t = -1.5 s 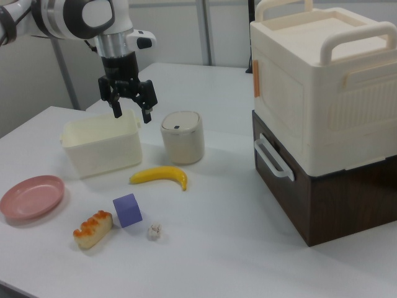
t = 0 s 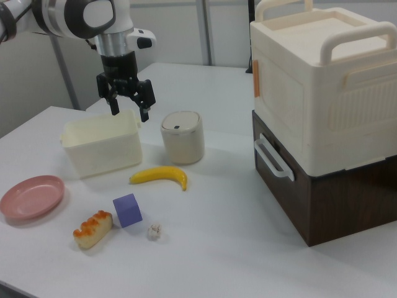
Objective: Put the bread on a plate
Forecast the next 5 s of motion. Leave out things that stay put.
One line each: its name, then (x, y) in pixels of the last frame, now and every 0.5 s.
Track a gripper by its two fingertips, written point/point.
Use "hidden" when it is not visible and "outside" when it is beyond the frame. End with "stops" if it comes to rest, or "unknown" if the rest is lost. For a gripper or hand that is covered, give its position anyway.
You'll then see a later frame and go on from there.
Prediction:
orange-topped bread roll: (93, 229) (93, 229) (93, 229) (93, 229) (93, 229) (92, 229) (90, 228) (76, 196) (59, 166) (49, 182) (40, 196)
gripper: (144, 121)/(117, 115) (144, 121)/(118, 115) (142, 124)/(115, 118) (121, 154)/(93, 148) (95, 198)/(68, 191) (102, 220)/(80, 213) (100, 234)/(84, 229) (98, 204)/(95, 203) (58, 173)/(57, 172) (41, 187)/(27, 181) (67, 173)/(50, 168)

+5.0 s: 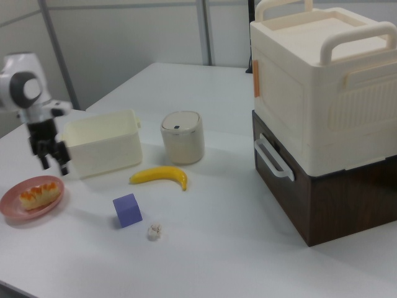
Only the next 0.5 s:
gripper: (65, 174)/(48, 169) (133, 145)/(112, 138)

